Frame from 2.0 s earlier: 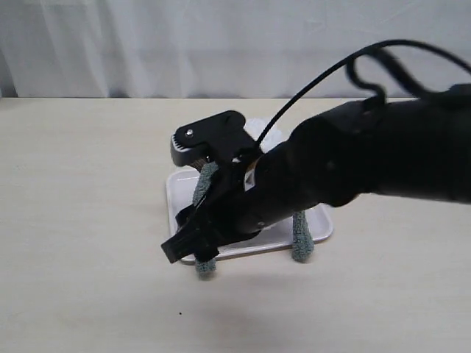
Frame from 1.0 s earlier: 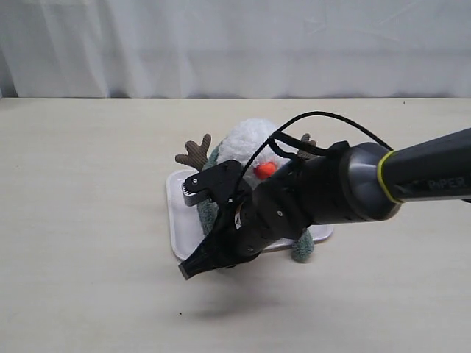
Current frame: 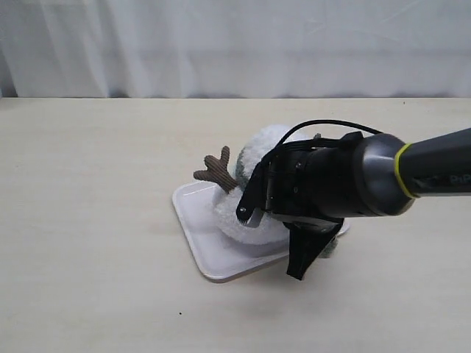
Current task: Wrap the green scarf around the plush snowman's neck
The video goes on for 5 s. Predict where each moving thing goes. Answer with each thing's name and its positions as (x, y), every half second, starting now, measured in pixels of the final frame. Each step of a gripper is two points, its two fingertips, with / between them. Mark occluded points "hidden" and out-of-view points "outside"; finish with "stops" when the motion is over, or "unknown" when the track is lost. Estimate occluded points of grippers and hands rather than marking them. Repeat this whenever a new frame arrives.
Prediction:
robot's right gripper: (322, 227)/(324, 224) (331, 242)/(343, 211) (342, 230)/(371, 191) (328, 183)/(356, 161) (381, 98)/(385, 95) outside outside stops

